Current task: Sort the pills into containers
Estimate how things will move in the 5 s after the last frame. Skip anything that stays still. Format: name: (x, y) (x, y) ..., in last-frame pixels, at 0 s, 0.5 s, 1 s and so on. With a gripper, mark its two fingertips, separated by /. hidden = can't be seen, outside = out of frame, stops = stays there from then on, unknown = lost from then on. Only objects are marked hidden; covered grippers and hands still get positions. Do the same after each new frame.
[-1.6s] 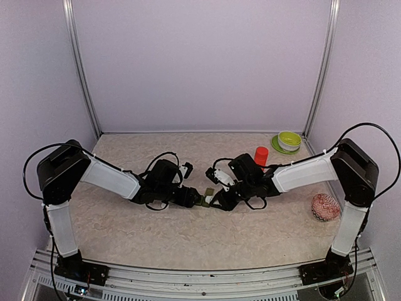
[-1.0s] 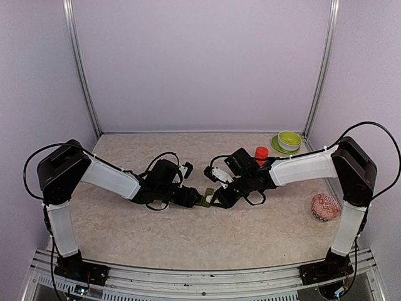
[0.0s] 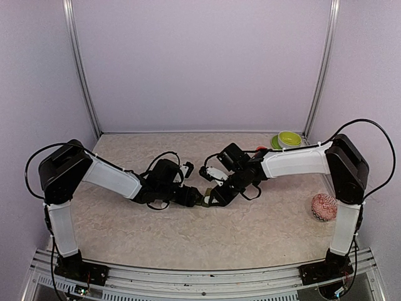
white pill bottle: (211, 199) (211, 200) (211, 200) (211, 200) (211, 200) (211, 199) (210, 199) (211, 201) (213, 202) (216, 202) (219, 200)

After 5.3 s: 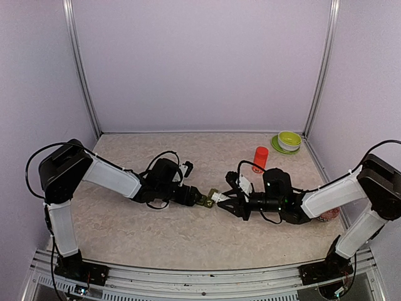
white pill bottle: (221, 199) (228, 207) (236, 216) (240, 222) (231, 218) (226, 219) (228, 225) (233, 224) (243, 224) (245, 218) (244, 211)
robot's left gripper: (185, 192)/(200, 197) (180, 192)/(197, 197) (179, 189)/(197, 194) (173, 184)/(192, 188) (166, 190)/(185, 194) (159, 194)/(179, 197) (156, 192)/(176, 195) (155, 195)/(175, 198) (155, 195)/(175, 197) (149, 194)/(169, 194) (149, 194)/(168, 194)
robot's right gripper: (218, 204)/(222, 197) (223, 209)/(224, 199) (236, 215)/(236, 204) (242, 233)/(237, 221) (243, 238)/(233, 229) (228, 230)/(218, 222) (229, 228)/(220, 220) (241, 232)/(231, 224) (249, 234)/(240, 226) (248, 219)/(240, 210) (248, 217)/(239, 208)

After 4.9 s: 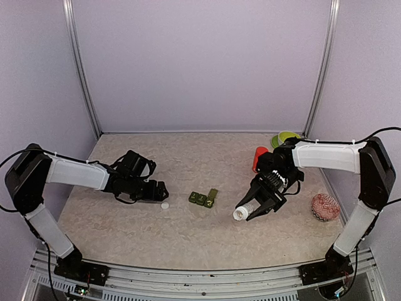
white pill bottle: (244, 211) (243, 211) (242, 210) (239, 209) (236, 209) (234, 207) (235, 202) (235, 200) (235, 200) (233, 201) (228, 202)
robot's left gripper: (149, 195)/(168, 195) (154, 199)/(170, 203) (157, 202)/(170, 206) (156, 203)/(168, 207) (157, 203)/(167, 207) (158, 201)/(167, 204) (157, 202)/(166, 206) (157, 204)/(165, 207) (158, 205)/(165, 207) (171, 194)/(177, 196) (193, 187)/(197, 189)
robot's right gripper: (248, 217)/(239, 208) (247, 216)/(239, 207) (247, 216)/(239, 207) (244, 214)/(236, 206) (239, 215)/(232, 208) (236, 212)/(232, 202) (236, 207)/(233, 196) (236, 207)/(233, 196) (235, 208)/(232, 198) (235, 209)/(232, 199) (227, 211)/(225, 201)

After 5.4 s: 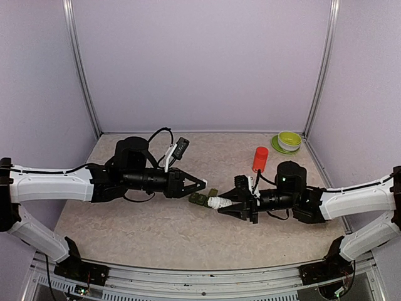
white pill bottle: (220, 203) (224, 196) (225, 195) (226, 196) (226, 196) (227, 196) (227, 198) (226, 199) (227, 200) (227, 195) (222, 190)
small white bottle cap: (205, 183) (212, 189) (213, 188) (214, 190) (216, 191) (217, 192) (218, 193) (217, 195) (217, 196) (218, 191) (214, 186)
robot's left gripper: (201, 183)/(204, 185) (209, 189)/(212, 191) (210, 187)/(212, 189) (211, 191)/(214, 192) (213, 191)/(216, 192) (215, 192)/(217, 193) (215, 194)/(218, 194) (216, 194)/(219, 195) (214, 194)/(217, 200) (206, 184)/(214, 192) (210, 189)/(218, 195)
robot's right gripper: (219, 210)/(219, 200) (220, 204)/(223, 193) (222, 202)/(224, 191) (222, 203)/(225, 192) (222, 203)/(225, 192) (223, 204)/(226, 193) (222, 204)/(225, 194) (222, 205)/(226, 194) (223, 208)/(225, 198) (224, 202)/(227, 192) (219, 198)/(223, 188)

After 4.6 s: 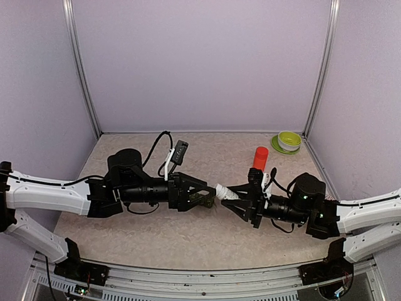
white pill bottle: (227, 194) (221, 190) (217, 194) (216, 195) (218, 191) (220, 189) (212, 195) (214, 198) (221, 198) stops
small white bottle cap: (219, 190) (212, 186) (208, 190) (207, 192) (209, 187) (211, 186) (202, 193) (204, 196) (212, 196) stops
robot's left gripper: (207, 185)/(215, 192) (210, 189)/(219, 195) (211, 188)/(220, 194) (211, 186)/(220, 192) (210, 184)/(219, 189) (211, 187)/(220, 192) (209, 190)/(219, 194) (206, 188)/(216, 192) (210, 193)/(218, 194) (210, 196)/(218, 197) (212, 197)/(219, 198)
robot's right gripper: (222, 201)/(226, 192) (217, 198)/(222, 188) (214, 202)/(218, 192) (207, 209)/(210, 199) (217, 195)/(221, 185) (216, 196)/(221, 187) (209, 202)/(213, 193) (212, 206)/(215, 196) (218, 206)/(222, 195) stops

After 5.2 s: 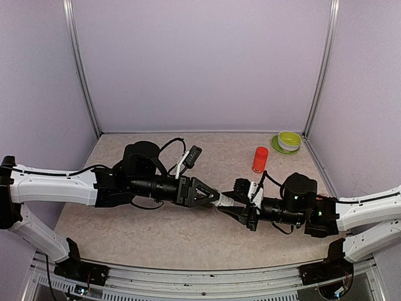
white pill bottle: (222, 200) (222, 200) (221, 201) (220, 203) (219, 204) (218, 202) (210, 196) (188, 189) (169, 185) (155, 184) (148, 186)
small white bottle cap: (213, 198) (213, 198) (212, 198) (211, 200) (210, 201) (209, 199) (201, 191) (182, 184) hidden hidden hidden
robot's left gripper: (212, 196)/(218, 196) (212, 197)/(217, 197) (213, 197)/(216, 198) (211, 199)/(213, 201) (209, 199)/(210, 202) (209, 200)/(211, 204) (205, 192)/(208, 194) (181, 182)/(186, 183) (160, 183)/(166, 183) (146, 175)/(152, 176) (143, 182)/(149, 183)
robot's right gripper: (219, 208)/(222, 197) (219, 208)/(222, 197) (218, 208)/(221, 197) (216, 211)/(219, 202) (216, 210)/(217, 202) (215, 213)/(218, 203) (215, 216)/(225, 192) (220, 212)/(235, 191) (224, 217)/(239, 197) (224, 219)/(240, 199) (225, 220)/(240, 201)

